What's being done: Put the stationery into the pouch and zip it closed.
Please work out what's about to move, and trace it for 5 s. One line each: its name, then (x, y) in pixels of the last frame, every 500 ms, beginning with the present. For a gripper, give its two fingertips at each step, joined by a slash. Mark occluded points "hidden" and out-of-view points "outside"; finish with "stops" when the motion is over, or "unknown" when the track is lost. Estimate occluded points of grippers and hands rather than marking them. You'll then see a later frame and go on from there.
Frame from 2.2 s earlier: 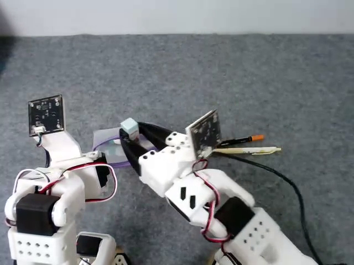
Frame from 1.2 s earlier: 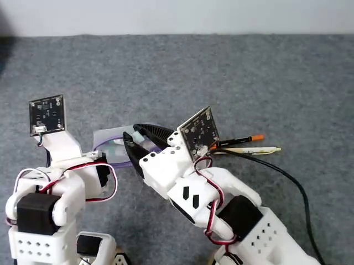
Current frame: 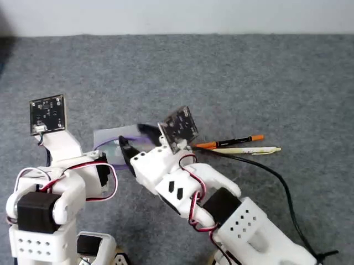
pale yellow pen: (244, 151) (244, 151) (244, 151) (244, 151) (244, 151) (244, 151) (244, 151) (243, 151) (242, 155) (240, 155) (240, 144)
orange and black marker: (230, 142) (230, 142) (230, 142) (230, 142) (230, 142) (229, 141) (229, 141) (229, 140) (229, 139) (228, 133) (228, 131)
right gripper: (120, 136)/(138, 125) (149, 144)/(159, 137) (213, 150)/(222, 145) (217, 151)/(226, 142) (221, 152)/(231, 139) (222, 152)/(232, 138) (221, 151)/(232, 138) (220, 150)/(232, 138) (222, 151)/(231, 142) (224, 149)/(230, 142) (229, 135)/(234, 131)

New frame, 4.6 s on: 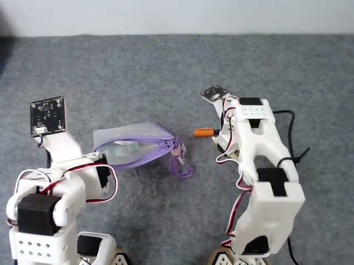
pale yellow pen: (240, 155) (240, 141) (204, 144) (158, 135) (122, 125) (117, 125) (117, 133) (120, 142) (122, 149) (120, 146) (119, 144)
right gripper: (225, 148)/(230, 142) (230, 131)/(236, 128) (194, 128)/(205, 126) (148, 126)/(159, 121) (112, 122)/(122, 114) (106, 121)/(116, 113) (108, 131)/(118, 123) (109, 146)/(123, 134) (113, 157)/(128, 143) (123, 154)/(134, 143) (133, 151)/(139, 143)

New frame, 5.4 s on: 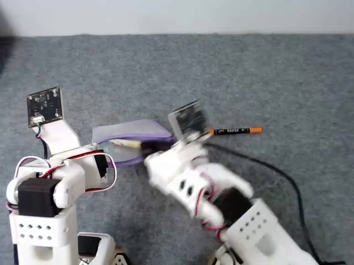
orange and black marker: (228, 131) (228, 131) (228, 131) (228, 131) (225, 137) (221, 142) (217, 132) (203, 125) (186, 125) (169, 125) (147, 125)
right gripper: (142, 148)/(144, 144) (163, 142)/(170, 135) (184, 135)/(196, 126) (197, 134)/(212, 122) (199, 137)/(209, 127) (200, 130)/(206, 125) (198, 114)/(204, 110) (190, 102)/(198, 99) (175, 103)/(186, 100) (161, 104)/(175, 100) (142, 107)/(157, 103)

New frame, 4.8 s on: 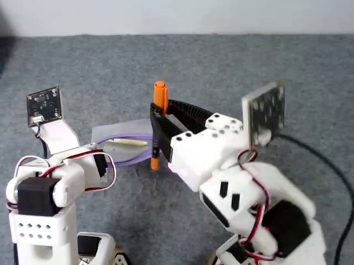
pale yellow pen: (117, 141) (117, 142) (117, 142) (117, 142) (117, 142) (117, 142) (117, 142) (117, 142) (119, 139) (121, 135) (123, 131)
orange and black marker: (158, 125) (130, 124) (123, 145) (119, 146) (116, 143) (115, 142) (115, 142) (115, 142) (116, 144) stops
left gripper: (94, 155)/(98, 157) (95, 156)/(98, 158) (95, 156)/(98, 158) (95, 156)/(98, 158) (95, 156)/(98, 158) (95, 156)/(98, 158) (95, 156)/(98, 158) (95, 156)/(98, 158) (93, 153)/(108, 154) (90, 147)/(124, 146) (86, 143)/(135, 141)
right gripper: (153, 104)/(168, 101) (126, 111)/(141, 107) (124, 142)/(138, 136) (121, 160)/(141, 140) (146, 159)/(153, 153) (164, 163)/(172, 158) (167, 159)/(180, 151) (167, 153)/(178, 145) (168, 146)/(177, 140) (168, 137)/(176, 132) (167, 123)/(175, 115)

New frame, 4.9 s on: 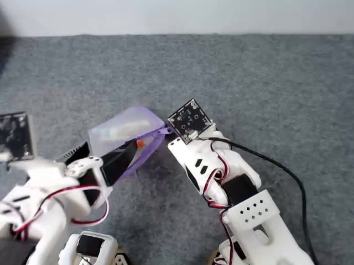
pale yellow pen: (123, 131) hidden hidden hidden hidden hidden (151, 137) (150, 135) hidden hidden hidden
orange and black marker: (119, 147) (131, 133) (146, 137) (151, 143) (153, 141) (154, 139) (154, 138) (154, 138) hidden hidden hidden
translucent pouch with purple zipper: (126, 141) (131, 126) (137, 125) (144, 128) (155, 125) (165, 123) (162, 123) (162, 123) (159, 123) (155, 123) (151, 123)
left gripper: (87, 142)/(136, 140) (74, 145)/(123, 137) (75, 152)/(121, 143) (88, 148)/(133, 142) (104, 134)/(149, 130) (120, 120)/(164, 117) (116, 134)/(162, 138) (128, 137)/(173, 146) (132, 136)/(174, 144) (134, 135)/(172, 142) (135, 133)/(167, 138)
right gripper: (169, 130)/(175, 125) (163, 101)/(173, 91) (159, 98)/(170, 88) (163, 107)/(172, 97) (170, 114)/(179, 105) (177, 121)/(185, 113) (184, 117)/(193, 108) (184, 113)/(193, 104) (180, 114)/(189, 104) (175, 115)/(184, 105) (173, 114)/(181, 104)

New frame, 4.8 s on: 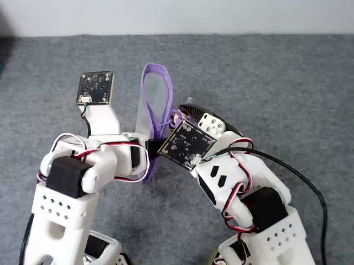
mint green highlighter: hidden hidden hidden hidden hidden (168, 119) (172, 106) (184, 119) hidden hidden hidden
pale yellow pen: hidden hidden hidden hidden hidden (171, 115) (177, 105) (184, 122) hidden hidden hidden
orange and black marker: hidden hidden hidden hidden hidden (180, 121) (181, 110) (185, 122) (190, 141) (194, 155) (198, 169)
translucent pouch with purple zipper: (153, 123) (149, 123) (144, 124) (140, 126) (139, 136) (163, 113) (179, 97) (184, 105) (182, 124) (179, 140) (176, 157)
left gripper: (136, 134)/(171, 140) (135, 131)/(161, 134) (134, 127)/(151, 128) (133, 126)/(142, 125) (126, 134)/(136, 134) (117, 141)/(123, 143) (114, 143)/(119, 145) (113, 140)/(135, 142) (114, 138)/(148, 143) (117, 138)/(150, 149) (119, 139)/(153, 154)
right gripper: (173, 116)/(180, 106) (174, 112)/(183, 101) (175, 108)/(185, 97) (176, 102)/(187, 90) (178, 85)/(188, 73) (222, 70)/(232, 63) (230, 56)/(242, 50) (211, 60)/(223, 51) (204, 92)/(216, 82) (213, 133)/(225, 122) (223, 174)/(233, 163)

